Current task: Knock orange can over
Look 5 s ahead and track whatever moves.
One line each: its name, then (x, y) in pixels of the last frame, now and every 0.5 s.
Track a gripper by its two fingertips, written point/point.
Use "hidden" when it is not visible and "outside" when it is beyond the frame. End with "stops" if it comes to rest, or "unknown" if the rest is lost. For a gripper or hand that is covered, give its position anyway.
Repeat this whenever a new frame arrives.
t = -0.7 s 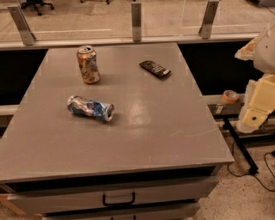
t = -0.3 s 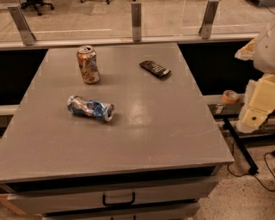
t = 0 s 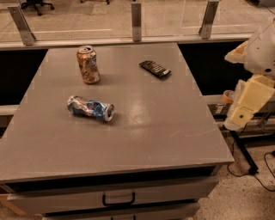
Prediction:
dented blue and silver can: (91, 109) (91, 109) (91, 109) (91, 109) (91, 109) (91, 109) (79, 106) (73, 111) stops
robot gripper: (229, 127)/(226, 58) (192, 121)/(193, 60) (169, 115)/(171, 58) (158, 110)/(160, 55) (146, 107)/(154, 55) (126, 104)/(141, 57) (103, 101)/(123, 56) (92, 93)/(111, 50) (84, 89)/(103, 49) (78, 84)/(95, 51) (77, 77)/(88, 58)

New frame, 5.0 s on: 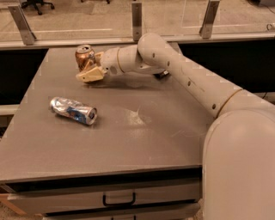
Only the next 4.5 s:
orange can: (87, 64) (93, 49) (99, 46) (107, 54) (112, 63) (115, 67) (115, 71) (116, 76) (116, 79) (115, 79)
robot gripper: (77, 77)/(88, 58) (87, 64)/(94, 44) (97, 63)/(101, 42) (109, 71)/(110, 49) (118, 78)/(117, 57) (121, 83)/(120, 60) (123, 90)/(122, 60) (125, 96)/(124, 60) (126, 96)/(125, 58) (129, 91)/(129, 53)

